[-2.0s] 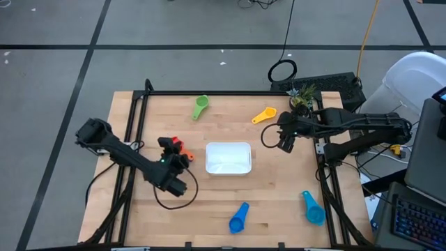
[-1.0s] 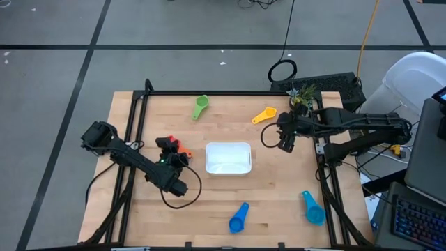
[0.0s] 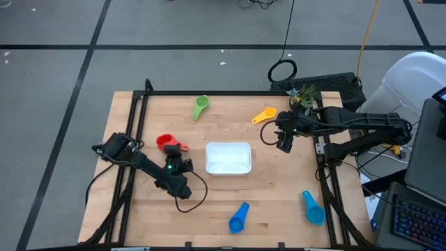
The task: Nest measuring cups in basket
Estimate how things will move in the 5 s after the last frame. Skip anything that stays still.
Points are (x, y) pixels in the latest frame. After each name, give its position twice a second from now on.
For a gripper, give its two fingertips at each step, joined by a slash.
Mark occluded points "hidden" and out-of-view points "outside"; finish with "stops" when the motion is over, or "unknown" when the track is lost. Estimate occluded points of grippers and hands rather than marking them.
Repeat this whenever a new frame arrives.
robot's left gripper: (178, 143)/(178, 144) (174, 144)/(174, 145) (174, 144)/(175, 144) (178, 144)/(178, 144) (176, 141)/(177, 144) (173, 134)/(176, 144) (176, 132)/(177, 145) (183, 135)/(186, 150) (186, 134)/(195, 148) (187, 126)/(201, 144) (205, 135)/(207, 158)
robot's right gripper: (274, 132)/(278, 122) (274, 131)/(277, 122) (273, 131)/(277, 122) (273, 132)/(277, 122) (273, 132)/(277, 123) (272, 131)/(276, 121) (273, 126)/(277, 117) (275, 122)/(278, 112) (274, 122)/(278, 112) (275, 122)/(279, 113) (284, 129)/(288, 120)

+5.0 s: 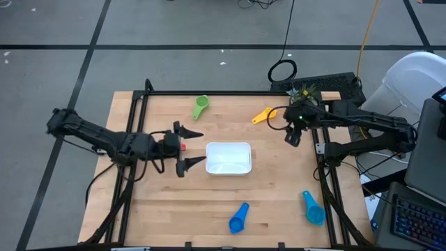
teal measuring cup: (314, 210) (314, 210) (314, 210) (314, 210) (314, 210) (313, 210) hidden hidden hidden (229, 178) (203, 157)
robot's left gripper: (205, 135)/(207, 158) (204, 134)/(206, 156) (202, 135)/(203, 157) (202, 136)/(203, 159) (201, 149)/(199, 172) (199, 158)/(195, 182) (199, 158)/(195, 182) (199, 158)/(195, 182) (197, 162)/(192, 186) (169, 147)/(166, 172) (163, 138)/(161, 162)
robot's right gripper: (284, 129)/(288, 120) (296, 158)/(296, 148) (306, 195)/(302, 185) (312, 207)/(307, 198) (314, 213)/(307, 203) (307, 213)/(302, 204) (296, 204)/(292, 194) (292, 201)/(292, 200) (263, 199)/(263, 199) (222, 162)/(222, 162) (194, 150)/(194, 150)

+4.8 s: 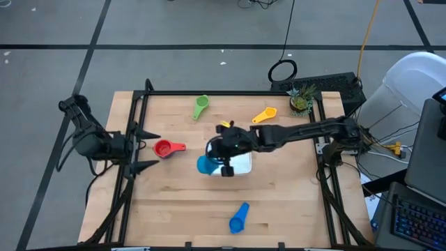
teal measuring cup: (212, 164) (191, 146) (182, 139) (185, 138) (189, 136) (195, 136) (203, 136) (210, 137) (213, 137) (217, 137) (223, 133)
robot's left gripper: (162, 138)/(161, 162) (163, 137)/(163, 161) (162, 139)/(161, 164) (160, 132)/(165, 150) (167, 139)/(168, 148) (156, 146)/(157, 150) (161, 152)/(162, 153) (168, 154)/(168, 154) (166, 161)/(166, 164) (165, 155)/(168, 166) (164, 154)/(166, 162)
robot's right gripper: (206, 155)/(206, 155) (186, 141)/(186, 141) (177, 132)/(177, 132) (178, 129)/(178, 129) (187, 130)/(187, 130) (191, 129)/(191, 129) (199, 126)/(199, 126) (208, 129)/(208, 129) (209, 129)/(209, 129) (213, 128)/(213, 128) (220, 123)/(220, 123)

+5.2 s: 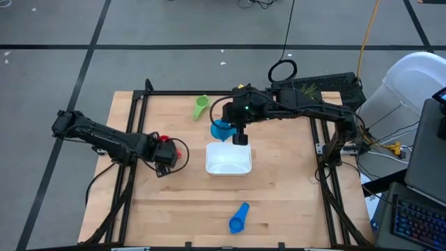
red measuring cup: (167, 147) (167, 148) (176, 156) (197, 174) (219, 187) (225, 190) (228, 191) stops
teal measuring cup: (226, 130) (235, 132) (252, 126) (255, 132) (260, 142) (257, 157) (251, 175) (246, 188) (240, 188) (234, 188) (231, 188)
robot's left gripper: (164, 151)/(166, 159) (162, 151)/(167, 161) (175, 166)/(175, 167) (197, 186)/(197, 187) (219, 194)/(219, 195) (226, 194)/(227, 199) (233, 188)/(234, 199) (209, 180)/(209, 190) (206, 184)/(206, 192) (201, 181)/(200, 189) (201, 182)/(200, 190)
robot's right gripper: (222, 121)/(222, 121) (230, 126)/(230, 126) (250, 116)/(250, 116) (250, 124)/(250, 124) (252, 133)/(252, 133) (263, 144)/(263, 144) (263, 151)/(263, 151) (237, 182)/(237, 182) (231, 178)/(231, 178) (226, 180)/(226, 180) (227, 181)/(227, 181)

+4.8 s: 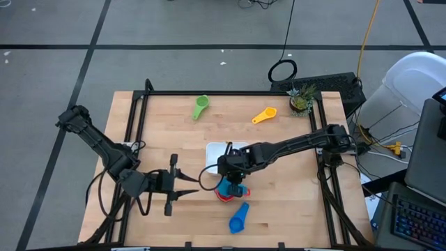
robot's left gripper: (201, 181)/(200, 190) (201, 181)/(200, 190) (200, 182)/(200, 191) (200, 182)/(200, 190) (199, 177)/(199, 185) (201, 165)/(202, 172) (199, 149)/(202, 155) (187, 110)/(190, 113) (195, 105)/(198, 109) (194, 100)/(197, 107) (198, 102)/(196, 106)
robot's right gripper: (227, 179)/(227, 179) (227, 181)/(227, 180) (227, 183)/(227, 178) (230, 180)/(230, 174) (243, 185)/(242, 178) (254, 223)/(251, 216) (257, 232)/(254, 224) (254, 227)/(252, 220) (259, 206)/(257, 199) (261, 203)/(258, 195) (260, 202)/(258, 194)

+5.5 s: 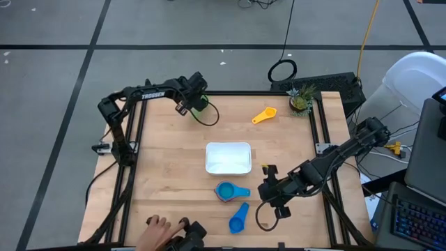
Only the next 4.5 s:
green measuring cup: (201, 106) hidden hidden hidden hidden hidden (232, 184) stops
robot's left gripper: (198, 97)/(193, 103) (199, 101)/(192, 107) (187, 107)/(186, 107) (182, 121)/(182, 122) (194, 151)/(194, 152) (217, 185)/(217, 185) (225, 194)/(225, 195) (226, 194)/(226, 195) (225, 194)/(226, 198) (228, 192)/(229, 198)
robot's right gripper: (263, 200)/(261, 192) (262, 200)/(260, 193) (260, 200)/(258, 193) (260, 200)/(259, 192) (263, 199)/(262, 191) (268, 197)/(267, 189) (272, 200)/(271, 192) (275, 202)/(273, 194) stops

